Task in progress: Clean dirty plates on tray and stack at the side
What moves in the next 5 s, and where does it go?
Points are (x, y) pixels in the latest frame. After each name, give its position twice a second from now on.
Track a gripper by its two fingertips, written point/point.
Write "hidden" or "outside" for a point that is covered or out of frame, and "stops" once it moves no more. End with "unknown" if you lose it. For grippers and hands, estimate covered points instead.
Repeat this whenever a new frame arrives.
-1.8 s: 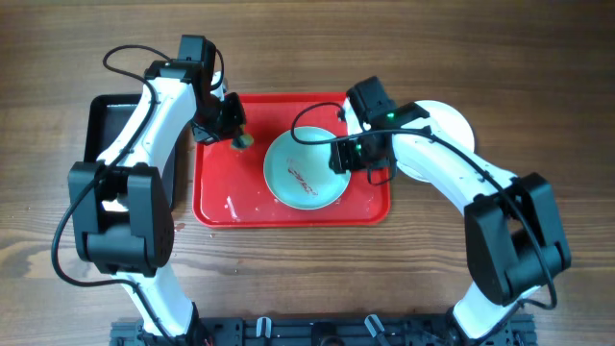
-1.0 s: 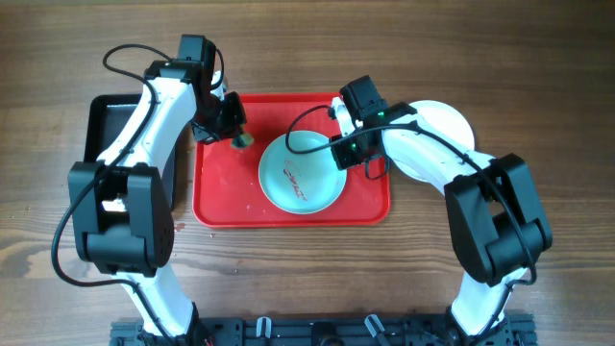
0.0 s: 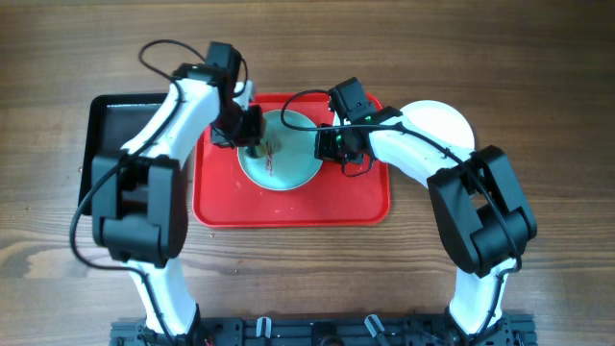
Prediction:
light blue plate: (280, 150) (280, 151) (276, 155) (278, 157) (283, 152) (284, 149) (273, 160) (275, 169) (272, 159) (272, 162) (275, 163)
green and yellow sponge: (256, 148) (277, 153) (271, 160) (258, 171) (285, 161) (305, 148) (264, 149) (263, 175) (282, 163) (255, 164) (275, 165)
robot's left gripper: (256, 142)/(256, 142) (274, 153)/(274, 153) (274, 154)/(274, 154) (250, 171)/(250, 171) (296, 162)/(296, 162) (311, 141)/(311, 141) (251, 153)/(251, 153) (263, 174)/(263, 174) (302, 150)/(303, 150) (230, 167)/(230, 167) (287, 165)/(287, 165)
robot's right gripper: (320, 154)/(321, 154) (320, 154)/(320, 154) (316, 155)/(316, 155) (315, 156)/(315, 157) (322, 151)/(322, 151) (322, 148)/(323, 149) (311, 156)/(312, 156) (313, 155)/(314, 156) (316, 152)/(317, 152) (307, 157)/(307, 157) (314, 154)/(315, 154)

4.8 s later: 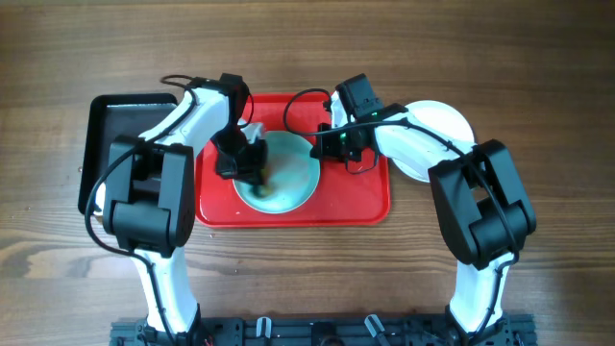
light blue plate: (276, 172) (275, 150) (277, 151) (317, 129) (329, 123) (337, 96) (329, 124) (385, 124) (441, 125) (430, 140) (430, 140)
green and yellow sponge: (259, 185) (298, 135) (237, 122) (239, 149) (240, 148) (240, 147) (242, 147) (243, 147) (243, 146) (239, 148) (166, 140)
robot's left gripper: (262, 184)/(262, 184) (294, 136)/(294, 136) (235, 115)/(235, 115) (237, 143)/(237, 143) (238, 141)/(238, 141) (240, 141)/(240, 141) (240, 140)/(240, 140) (241, 139)/(241, 139) (241, 139)/(241, 139) (236, 142)/(236, 142) (162, 133)/(162, 133)
robot's right gripper: (313, 155)/(314, 155) (315, 153)/(315, 153) (316, 155)/(316, 155) (363, 126)/(363, 125) (364, 115)/(364, 115) (361, 91)/(362, 91) (349, 112)/(349, 111) (355, 136)/(356, 136) (486, 141)/(487, 142) (460, 149)/(473, 159) (392, 128)/(414, 130)

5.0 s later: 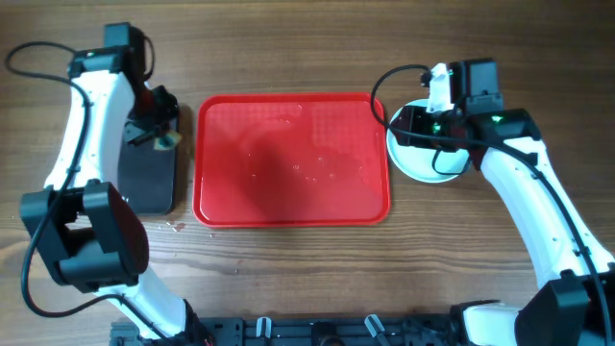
green and yellow sponge: (166, 140) (154, 152) (144, 158) stops
robot's left gripper: (162, 133)/(162, 133) (134, 150)/(142, 145) (123, 166)/(161, 138) (146, 134)/(192, 108) (146, 134)/(192, 108) (147, 134)/(192, 108) (147, 134)/(192, 108) (147, 134)/(192, 108) (84, 107)/(143, 83) (128, 172)/(177, 161) (148, 189)/(192, 178)
robot's right gripper: (392, 128)/(414, 130) (385, 132)/(407, 134) (385, 134)/(408, 136) (454, 112)/(501, 115) (491, 164)/(557, 175) (453, 133)/(515, 131) (424, 180)/(474, 173) stops

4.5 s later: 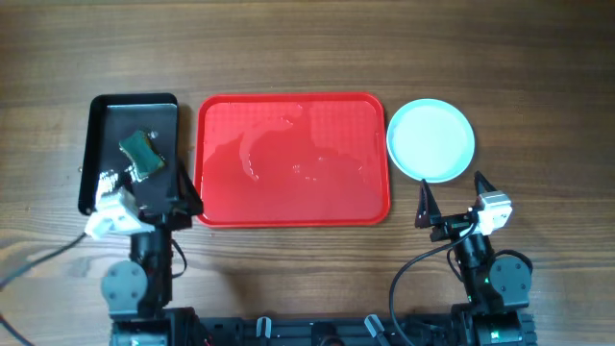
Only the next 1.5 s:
robot's left gripper: (128, 172)/(177, 161) (148, 189)/(192, 178) stops

